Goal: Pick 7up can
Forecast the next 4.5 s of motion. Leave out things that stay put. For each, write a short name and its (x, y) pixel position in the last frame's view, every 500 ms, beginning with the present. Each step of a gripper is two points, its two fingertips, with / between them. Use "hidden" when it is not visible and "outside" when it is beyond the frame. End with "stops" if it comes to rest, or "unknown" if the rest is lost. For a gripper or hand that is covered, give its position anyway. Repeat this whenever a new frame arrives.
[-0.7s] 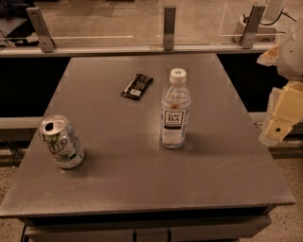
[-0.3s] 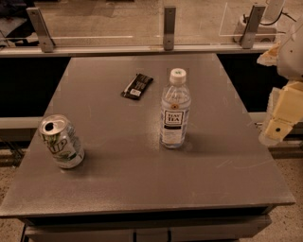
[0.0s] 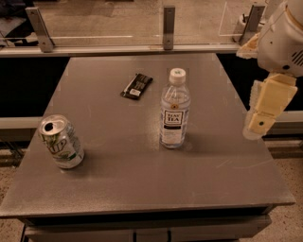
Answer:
7up can: (62, 142) (62, 142) (62, 142) (62, 142) (62, 142) (62, 142) (62, 142) (62, 142) (58, 138) (52, 130)
robot gripper: (251, 136)/(238, 54) (216, 123)/(196, 29) (161, 136)/(141, 47) (95, 162)/(78, 85) (71, 171)/(56, 98) (68, 165)/(54, 100) (67, 158)/(56, 107) (66, 154)/(58, 115) (59, 148)/(56, 122) (51, 141)/(52, 123)

